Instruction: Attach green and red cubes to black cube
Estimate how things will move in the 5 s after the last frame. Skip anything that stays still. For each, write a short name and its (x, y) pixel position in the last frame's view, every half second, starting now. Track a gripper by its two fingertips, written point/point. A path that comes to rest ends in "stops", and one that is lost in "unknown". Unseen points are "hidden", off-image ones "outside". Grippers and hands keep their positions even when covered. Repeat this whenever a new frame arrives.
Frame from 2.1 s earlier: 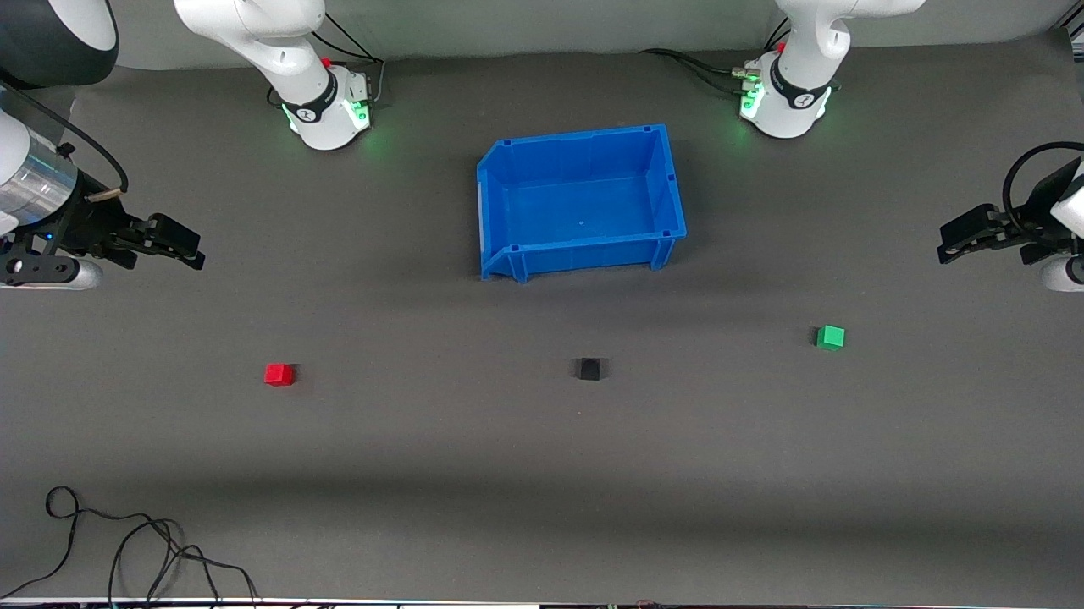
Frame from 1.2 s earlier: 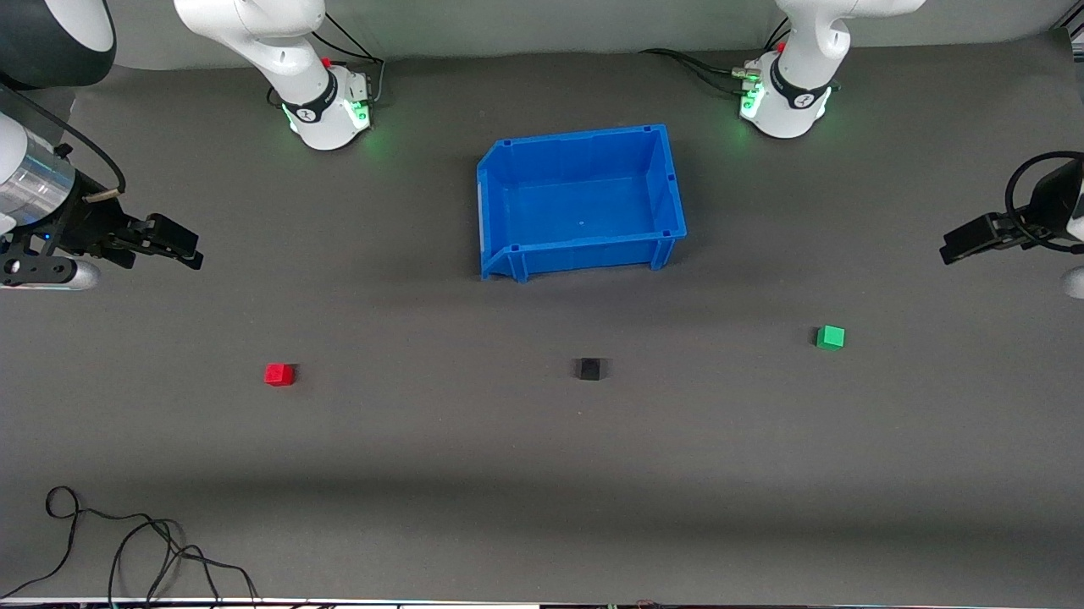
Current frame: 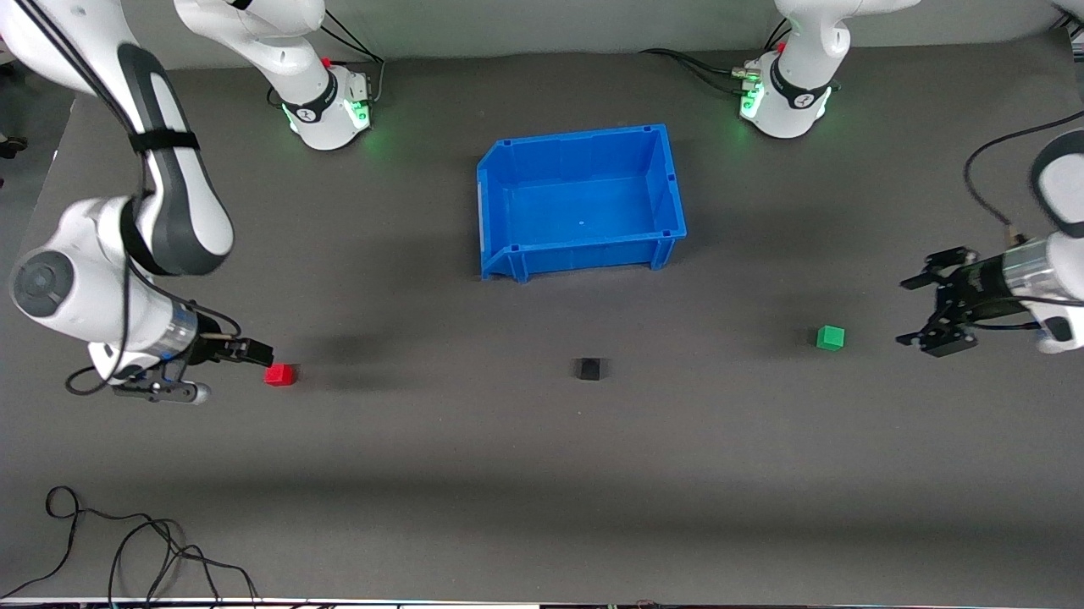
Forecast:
red cube: (279, 374) (279, 374) (279, 374) (279, 374) (280, 373) (286, 373) (295, 375) (359, 376) (432, 374) (489, 370) (532, 365)
green cube: (830, 337) (830, 337) (830, 337) (830, 337) (832, 342) (813, 360) (766, 380) (705, 388) (660, 387) (643, 384) (633, 377)
robot's left gripper: (899, 340)/(902, 289) (858, 357)/(851, 311) (841, 360)/(837, 317) (835, 355)/(833, 316) (832, 347)/(831, 331) (843, 381)/(839, 362) (782, 398)/(780, 379) (695, 399)/(693, 381) (656, 400)/(654, 382) (643, 395)/(641, 377) (633, 388)/(631, 370)
robot's right gripper: (222, 358)/(269, 362) (248, 372)/(291, 377) (244, 382)/(286, 384) (254, 382)/(293, 384) (264, 382)/(290, 383) (269, 383)/(286, 384) (272, 384)/(289, 388) (346, 382)/(359, 392) (427, 375)/(436, 390) (479, 368)/(483, 386) (527, 359)/(527, 377)

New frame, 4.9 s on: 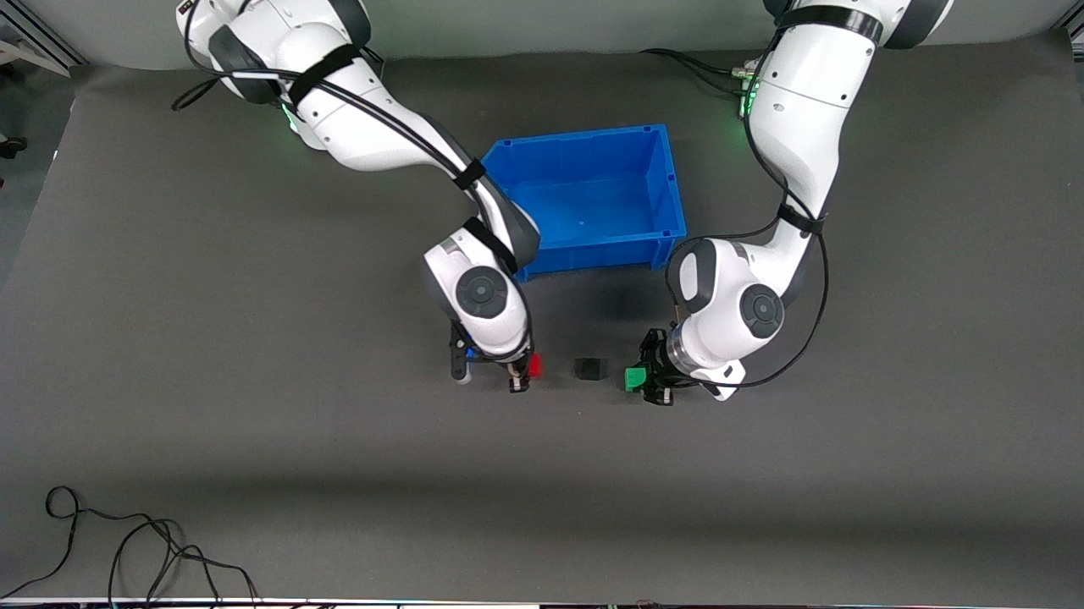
red cube: (530, 365) (546, 364) (551, 365) stops
green cube: (635, 379) (621, 369) (609, 365) (596, 360) (589, 361) stops
robot's left gripper: (635, 389)/(633, 372) (620, 379)/(619, 362) (607, 375)/(607, 358) (595, 371)/(595, 354) (589, 371)/(588, 354) (590, 376)/(588, 348) (614, 396)/(609, 353) (688, 416)/(688, 369) (836, 372)/(858, 328) (912, 317)/(966, 299) (938, 271)/(1008, 270)
robot's right gripper: (523, 360)/(524, 378) (539, 356)/(538, 374) (546, 358)/(544, 376) (546, 360)/(545, 377) (546, 361)/(545, 379) (547, 360)/(546, 378) (547, 361)/(546, 378) (555, 358)/(552, 396) (514, 331)/(522, 382) (352, 262)/(384, 314) (179, 239)/(238, 265)

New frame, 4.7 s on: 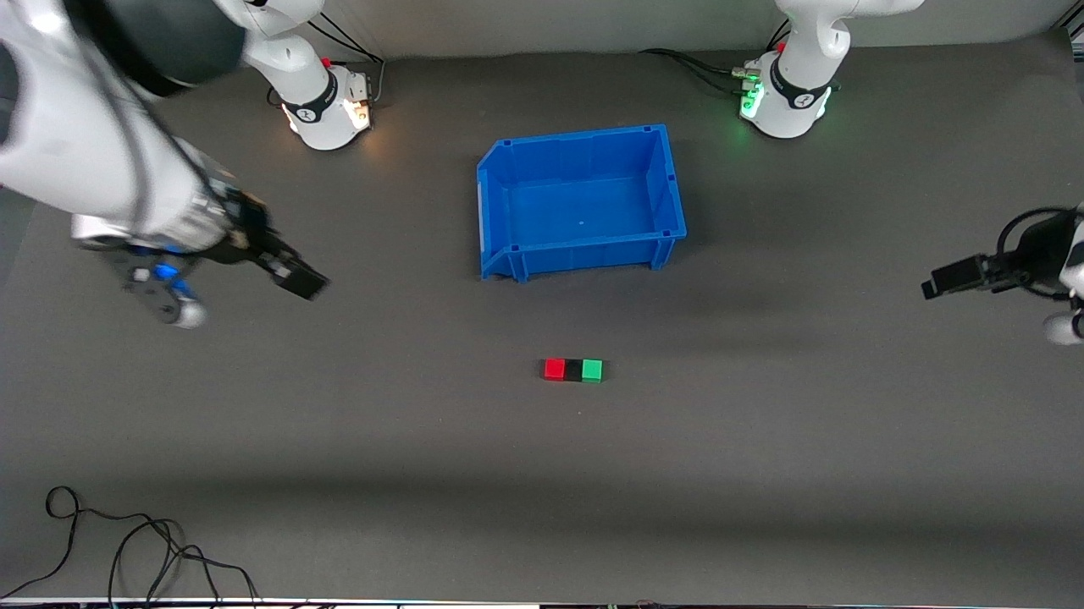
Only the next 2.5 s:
robot's left gripper: (926, 293)/(988, 287) (929, 264)/(1002, 265) (916, 258)/(990, 260) (925, 256)/(998, 257) (921, 248)/(994, 249) (918, 241)/(990, 242)
robot's right gripper: (278, 241)/(323, 285) (130, 253)/(195, 264) (152, 299)/(214, 304) (148, 291)/(211, 295) (130, 281)/(189, 287) (143, 254)/(202, 257)

